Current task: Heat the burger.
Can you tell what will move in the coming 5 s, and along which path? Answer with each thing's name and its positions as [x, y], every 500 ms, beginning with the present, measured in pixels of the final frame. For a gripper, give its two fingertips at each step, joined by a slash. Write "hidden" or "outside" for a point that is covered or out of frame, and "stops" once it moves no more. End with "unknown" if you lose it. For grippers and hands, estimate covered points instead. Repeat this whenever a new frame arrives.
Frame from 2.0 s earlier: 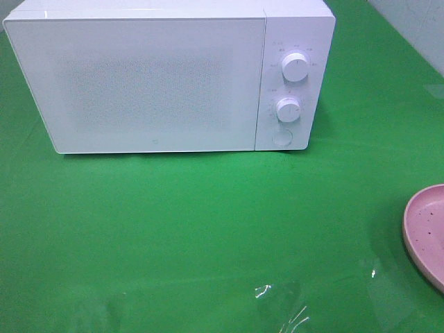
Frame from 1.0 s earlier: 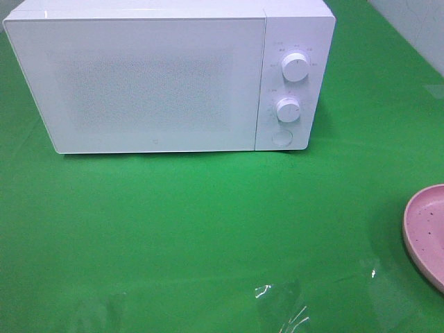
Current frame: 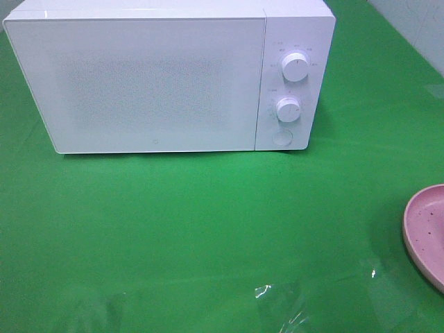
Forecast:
black robot gripper: outside outside outside [428, 79]/[433, 76] [379, 99]/[385, 96] [339, 133]/[345, 130] [304, 142]/[309, 140] [307, 162]/[310, 166] [317, 155]/[318, 160] [308, 168]/[309, 173] [298, 169]/[300, 175]

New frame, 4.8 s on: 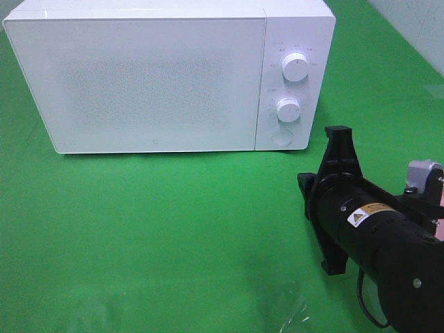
white microwave door: [142, 85] [142, 85] [142, 85] [142, 85] [142, 85] [142, 85] [142, 85] [135, 99] [112, 131] [75, 155] [59, 165]
black robot gripper: [300, 176]/[302, 181] [295, 160]/[296, 165] [291, 150]/[293, 155] [287, 142]/[288, 146] [283, 135]/[284, 140] [281, 133]/[281, 138] [279, 134]/[279, 139] [277, 134]/[278, 139] [278, 133]/[279, 138] [283, 129]/[283, 134] [280, 138]/[281, 142]

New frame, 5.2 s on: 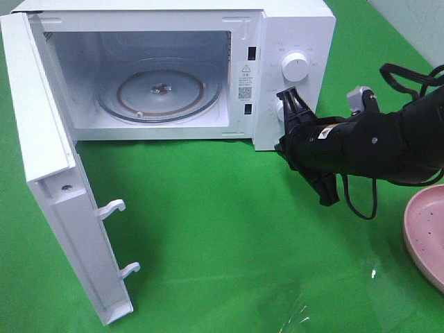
black robot gripper: [277, 144]/[279, 148] [273, 176]/[276, 180] [294, 222]/[300, 224] [328, 233]/[347, 231] [362, 242]/[392, 236] [384, 243]/[426, 233] [378, 242]/[436, 234] [374, 250]/[438, 242] [373, 253]/[430, 246] [382, 261]/[426, 253] [404, 258]/[420, 252]

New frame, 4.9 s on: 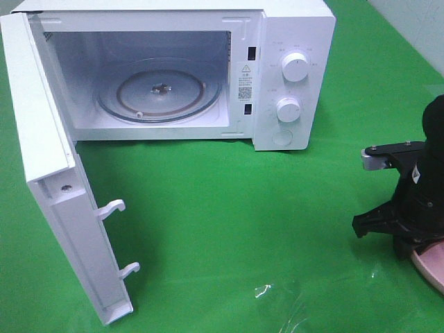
pink plate: [443, 241] [443, 239] [443, 234] [443, 223] [443, 207] [443, 200] [440, 206] [411, 195] [357, 180] [315, 180] [273, 180]
burger: hidden hidden hidden hidden hidden [443, 171] [442, 173] [419, 164] [357, 150] [309, 148] [260, 147]
black robot gripper: [402, 258]/[418, 252] [412, 257]/[426, 251] [420, 253]/[432, 246] [425, 244]/[436, 237] [432, 237]/[441, 229] [420, 246]/[427, 234] [418, 257]/[423, 245] [413, 245]/[416, 232] [385, 230]/[387, 217] [357, 227]/[359, 214] [329, 224]/[331, 212]

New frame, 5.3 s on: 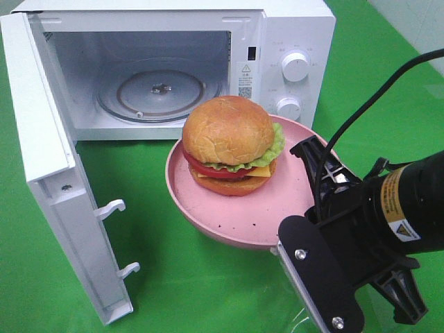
pink plate: [248, 180] [245, 188] [235, 177] [213, 159] [195, 142] [178, 133] [166, 125] [161, 111] [162, 99] [156, 90] [157, 91]
burger: [231, 146] [223, 157] [215, 147] [199, 130] [182, 113] [168, 103] [155, 96] [151, 84] [148, 74] [144, 65] [146, 67]
black robot gripper: [312, 223]/[314, 210] [316, 226]/[317, 214] [304, 219]/[302, 208] [273, 190]/[273, 179] [245, 171]/[246, 160] [220, 159]/[221, 148] [200, 151]/[201, 140] [187, 137]/[187, 127] [181, 126]/[181, 116] [170, 117]/[170, 107] [170, 117]/[170, 107]

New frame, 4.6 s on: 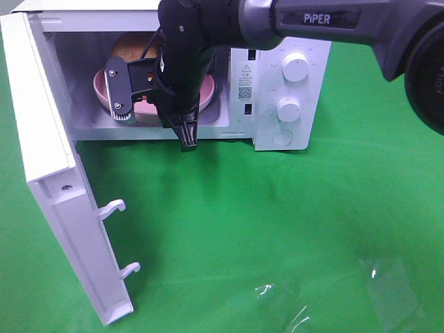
black robot gripper: [168, 117]/[168, 107] [171, 117]/[171, 108] [172, 117]/[172, 108] [169, 114]/[169, 104] [171, 123]/[171, 98] [178, 134]/[179, 100] [191, 145]/[194, 109] [222, 163]/[227, 125] [264, 188]/[268, 154] [318, 221]/[323, 187] [373, 254]/[388, 221]

